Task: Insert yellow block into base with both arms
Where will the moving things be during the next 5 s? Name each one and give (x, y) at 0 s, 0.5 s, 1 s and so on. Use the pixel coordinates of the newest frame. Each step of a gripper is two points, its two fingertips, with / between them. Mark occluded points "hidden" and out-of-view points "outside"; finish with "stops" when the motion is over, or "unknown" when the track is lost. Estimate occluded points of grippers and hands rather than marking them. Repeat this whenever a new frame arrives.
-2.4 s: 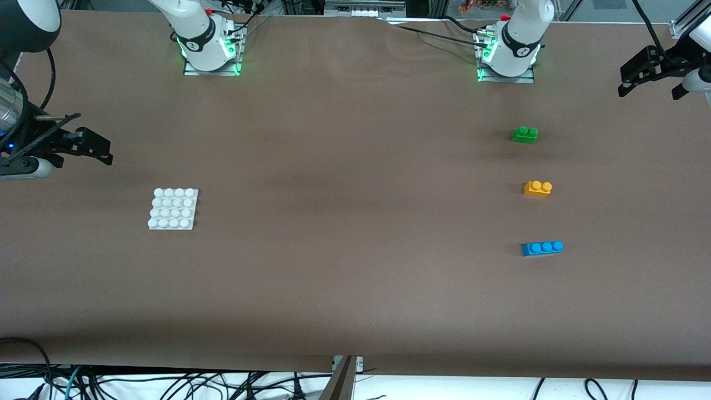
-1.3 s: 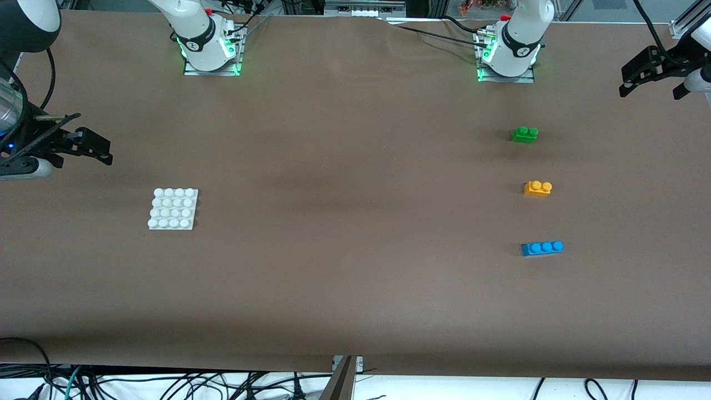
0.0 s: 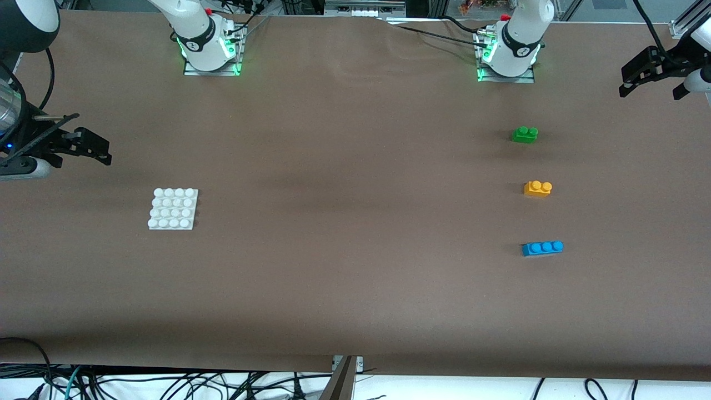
robot's right gripper: (62, 163)/(107, 161) (62, 164)/(107, 161) (63, 164)/(107, 161) (63, 164)/(108, 161) (68, 169)/(112, 167) (83, 180)/(122, 179) (109, 197)/(142, 198) (136, 207)/(166, 209) (146, 209)/(174, 211) (153, 206)/(181, 208) (153, 206)/(181, 208)

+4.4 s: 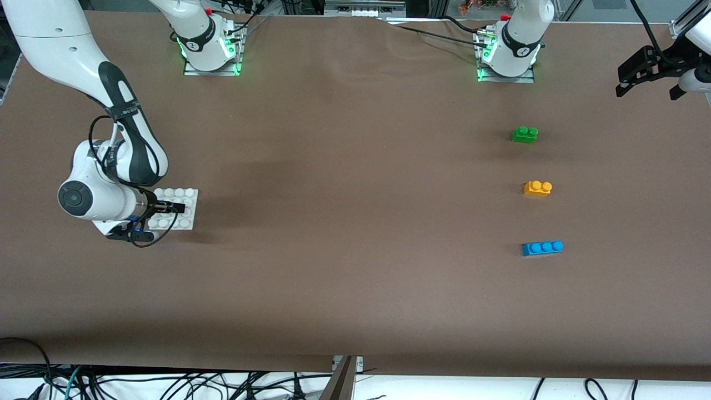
white studded base plate: (173, 209) (173, 209) (173, 209) (173, 209) (173, 209) (173, 209) (173, 209) (181, 211) (200, 213) (218, 214) (235, 214)
robot's right gripper: (152, 206)/(180, 209) (153, 206)/(181, 208) (151, 206)/(179, 208) (150, 204)/(179, 206) (151, 203)/(180, 204) (152, 204)/(180, 205) (152, 204)/(180, 205) (163, 209)/(191, 210) (184, 214)/(213, 214) (203, 213)/(231, 214) (218, 213)/(246, 213)

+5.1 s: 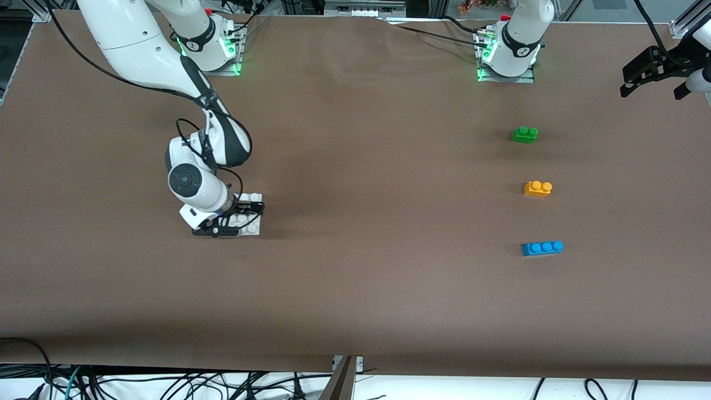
white studded base plate: (239, 214) (262, 214) (285, 213) (306, 210) (325, 206) (340, 204) (349, 201) (354, 199) stops
robot's right gripper: (222, 213)/(250, 214) (245, 215)/(273, 217) (271, 212)/(299, 212) (292, 208)/(320, 208) (311, 205)/(338, 206) (328, 202)/(355, 203) (334, 200)/(362, 201) (337, 200)/(364, 200) (343, 197)/(371, 198) (344, 199)/(372, 199) (333, 204)/(364, 202)

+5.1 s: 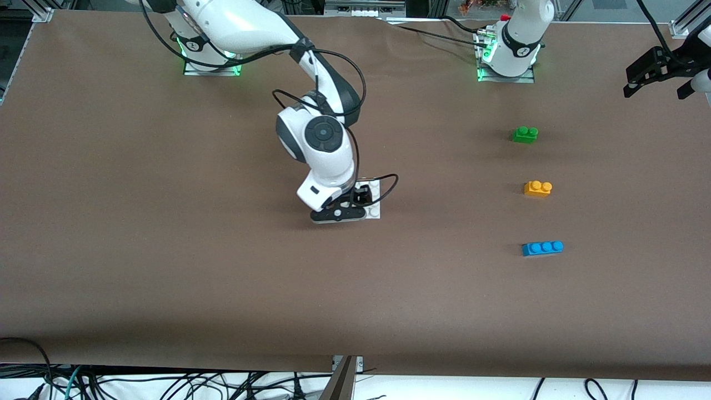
robot's left gripper: (627, 93)/(677, 94) (627, 93)/(677, 94) (626, 92)/(676, 94) (625, 95)/(674, 97) (609, 119)/(653, 121) (570, 154)/(606, 157) (540, 160)/(572, 163) (527, 172)/(556, 174) (522, 179)/(551, 181) stops
robot's right gripper: (327, 209)/(359, 206) (277, 229)/(312, 225) (203, 229)/(243, 226) (109, 202)/(151, 201) (80, 171)/(122, 172) (66, 164)/(108, 167) (55, 147)/(98, 147) (44, 146)/(88, 146) stops

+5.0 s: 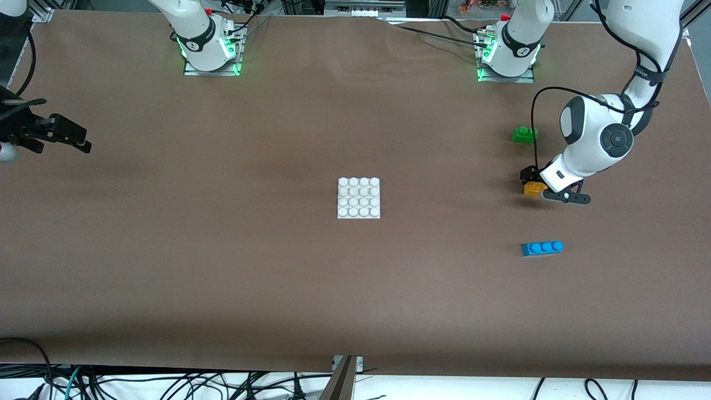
yellow block: (538, 189) (538, 189) (537, 191) (501, 187) (464, 183) (426, 179) (395, 182) (365, 185) hidden hidden hidden
robot's left gripper: (524, 182)/(552, 186) (524, 182)/(549, 186) (527, 184)/(547, 187) (530, 185)/(552, 189) (482, 179)/(503, 183) (418, 172)/(439, 175) (367, 170)/(388, 172) (355, 178)/(376, 179) (349, 176)/(369, 178) (350, 181)/(370, 182) (350, 182)/(370, 184)

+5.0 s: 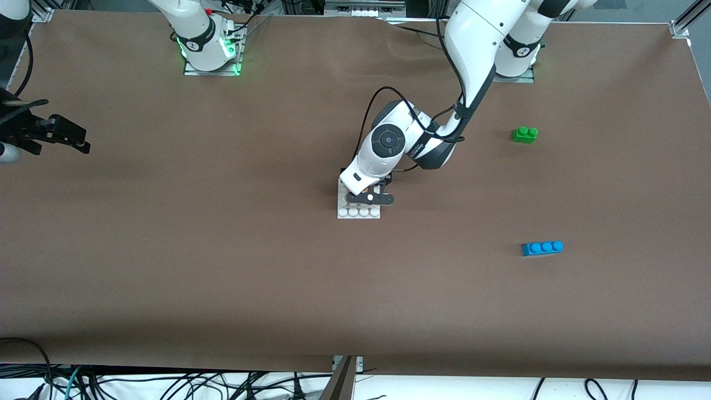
robot's left gripper: (350, 182)/(370, 184) (347, 183)/(373, 184) (344, 182)/(374, 182) (356, 180)/(386, 179) (399, 181)/(432, 176) (467, 166)/(503, 159) (539, 153)/(578, 149) (569, 120)/(612, 116) (592, 117)/(636, 115) (638, 111)/(684, 112) (657, 108)/(706, 108)

